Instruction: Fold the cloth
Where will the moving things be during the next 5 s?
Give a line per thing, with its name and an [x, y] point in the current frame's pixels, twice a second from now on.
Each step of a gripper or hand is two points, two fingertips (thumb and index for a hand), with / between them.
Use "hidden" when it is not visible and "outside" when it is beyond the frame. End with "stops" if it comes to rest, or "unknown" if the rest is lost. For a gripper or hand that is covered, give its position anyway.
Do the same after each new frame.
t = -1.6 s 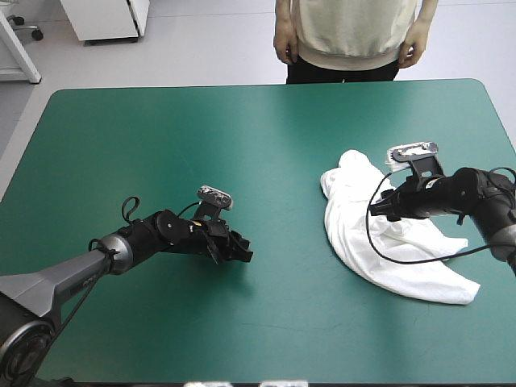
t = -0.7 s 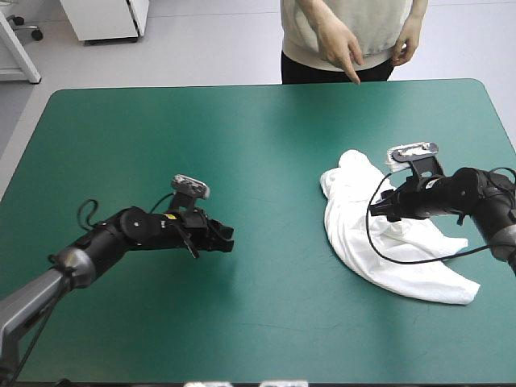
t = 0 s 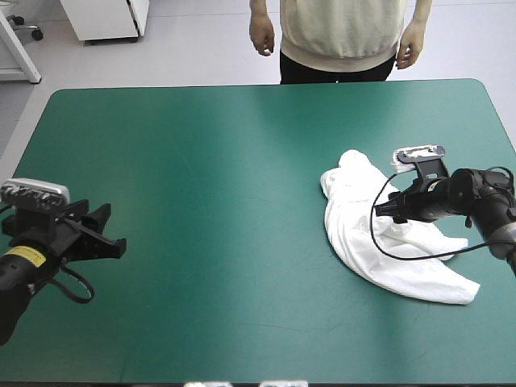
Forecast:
white T-shirt: [387, 237] [387, 237] [376, 232] [319, 241] [240, 264] stops
left gripper: [85, 202]/[108, 206] [71, 212]/[94, 214] [63, 218]/[86, 219] [66, 218]/[89, 219] [69, 218]/[92, 219] [72, 222]/[94, 223] [102, 226]/[120, 224] [135, 223]/[139, 234] [166, 222]/[157, 243] [160, 235]/[158, 239] [160, 235]/[158, 239]
right gripper: [391, 196]/[397, 222] [390, 212]/[393, 224] [377, 221]/[379, 224] [320, 233]/[322, 236] [244, 257]/[246, 259] [237, 244]/[255, 263] [337, 225]/[344, 250] [351, 234]/[358, 259] [365, 243]/[371, 269] [354, 257]/[362, 284] [333, 270]/[341, 296]
hand on the right: [398, 63]/[399, 69] [396, 57]/[398, 63] [392, 58]/[394, 63] [388, 61]/[389, 67] [386, 61]/[387, 66] stops

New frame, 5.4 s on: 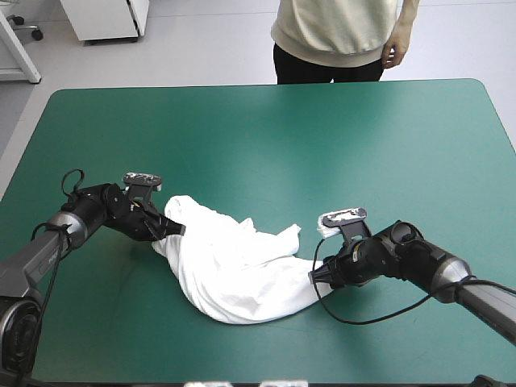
white T-shirt: [239, 264] [238, 263] [241, 236] [242, 199] [248, 189] [264, 227] stops
left gripper: [160, 235]/[158, 239] [159, 236]/[156, 240] outside outside outside [159, 154]/[160, 158] [177, 153]/[175, 157] [172, 132]/[182, 148] [163, 172]/[167, 193] [167, 191]/[165, 213] [173, 198]/[170, 208]
right gripper: [327, 261]/[335, 286] [330, 277]/[332, 281] outside outside outside [385, 111]/[385, 116] [383, 123]/[384, 127] [413, 87]/[416, 118] [399, 171]/[406, 198] [388, 213]/[398, 238] [385, 219]/[396, 244]

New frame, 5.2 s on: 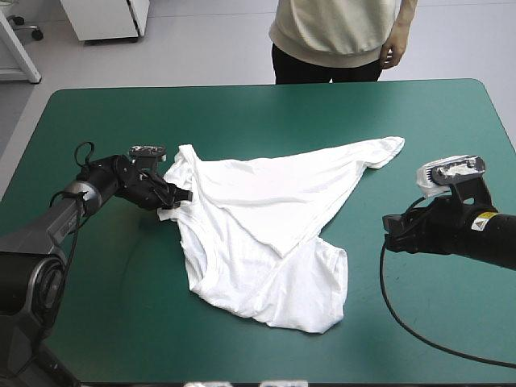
white T-shirt: [265, 228] [265, 228] [265, 228] [265, 228] [279, 189] [297, 140] [290, 144] [280, 160] [276, 178] [272, 196] [271, 199]
left gripper: [173, 202]/[172, 205] [175, 202]/[173, 205] [175, 202]/[173, 205] [175, 202]/[173, 206] [162, 157]/[162, 161] [145, 99]/[148, 103] [117, 65]/[121, 69] [102, 48]/[106, 54] [142, 78]/[144, 91] [181, 108]/[183, 127] [181, 132]/[183, 153]
right gripper: [385, 219]/[396, 244] [341, 268]/[355, 289] [297, 321]/[317, 339] [292, 323]/[309, 339] [346, 240]/[351, 245] [408, 129]/[410, 134] [468, 80]/[469, 86] [504, 57]/[505, 64] [446, 78]/[451, 87] [388, 99]/[396, 111] [388, 122]/[397, 138]

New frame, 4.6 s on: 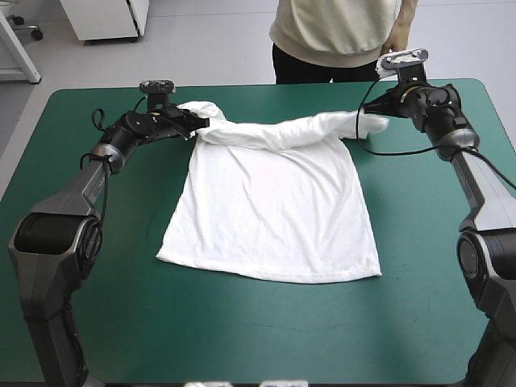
white T-shirt: [271, 199] [271, 199] [271, 199] [271, 198] [271, 198] [271, 198] [271, 198] [271, 198] [271, 187] [280, 160] [281, 144]
left gripper: [189, 114]/[190, 135] [179, 136]/[181, 158] [169, 159]/[172, 181] [162, 182]/[166, 204] [167, 206]/[167, 227] [172, 231]/[168, 249] [174, 239]/[170, 252] [175, 244]/[172, 250] [176, 216]/[175, 220] [151, 133]/[152, 138] [69, 32]/[73, 37]
right gripper: [377, 103]/[385, 115] [391, 127]/[400, 144] [406, 150]/[414, 173] [416, 173]/[423, 200] [410, 193]/[416, 219] [403, 213]/[409, 238] [389, 235]/[393, 252] [373, 258]/[375, 265] [368, 232]/[370, 236] [397, 147]/[398, 152] [436, 72]/[438, 77]
hand on the right: [381, 63]/[383, 69] [381, 63]/[383, 69] [381, 63]/[383, 69] [381, 64]/[383, 69] [381, 63]/[383, 69] [381, 63]/[383, 69] [389, 61]/[391, 67] [399, 60]/[400, 65] [384, 56]/[385, 62] [354, 48]/[356, 53] [338, 40]/[341, 45]

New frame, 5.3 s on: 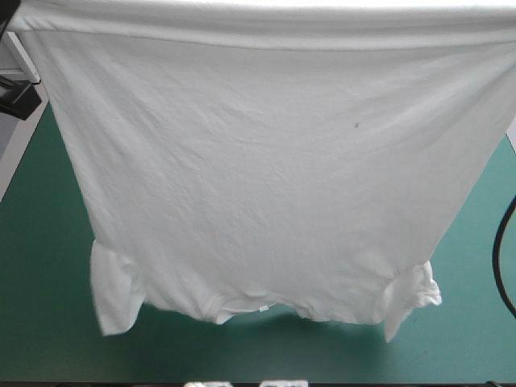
white T-shirt: [266, 152] [270, 147] [272, 102] [272, 60] [271, 120] [266, 164] [268, 203] [268, 223] stops
left gripper: [12, 0]/[16, 5] [98, 0]/[101, 1] [134, 0]/[137, 2] [143, 25]/[146, 29] [163, 137]/[162, 140] [158, 218]/[156, 222] [148, 284]/[146, 288] [149, 314]/[147, 318] [170, 286]/[158, 314] [161, 186]/[156, 210] [171, 173]/[172, 193]
right gripper: outside [401, 2]/[403, 7] [397, 1]/[399, 6] [387, 27]/[390, 31] [368, 145]/[370, 149] [374, 225]/[376, 229] [389, 279]/[390, 283] [396, 309]/[397, 313] [392, 276]/[398, 304] [392, 201]/[397, 227] [386, 196]/[391, 222]

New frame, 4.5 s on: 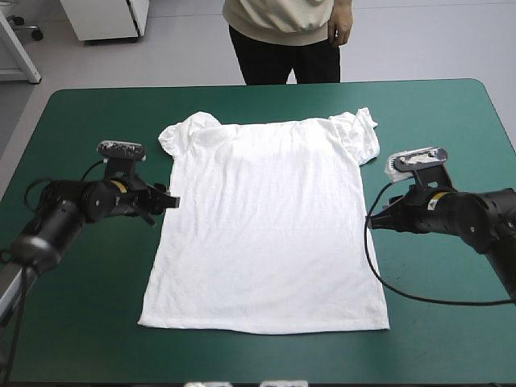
white T-shirt: [267, 227] [267, 227] [267, 227] [267, 227] [267, 227] [267, 227] [267, 226] [267, 221] [270, 200] [269, 190] [265, 191]
left gripper: [160, 186]/[156, 210] [171, 173]/[172, 193] [179, 164]/[184, 180] [181, 174]/[183, 183] [182, 181]/[181, 185] [182, 181]/[181, 185] [183, 181]/[182, 185] [177, 168]/[176, 172] [147, 136]/[146, 140] [110, 110]/[112, 114] [110, 120]/[111, 125]
right gripper: [392, 201]/[397, 227] [386, 196]/[391, 223] [379, 191]/[385, 217] [372, 181]/[378, 207] [364, 171]/[370, 196] [348, 165]/[351, 184] [349, 174]/[351, 182] [356, 167]/[358, 171] [384, 143]/[385, 147] [416, 130]/[418, 135] [417, 141]/[418, 145]

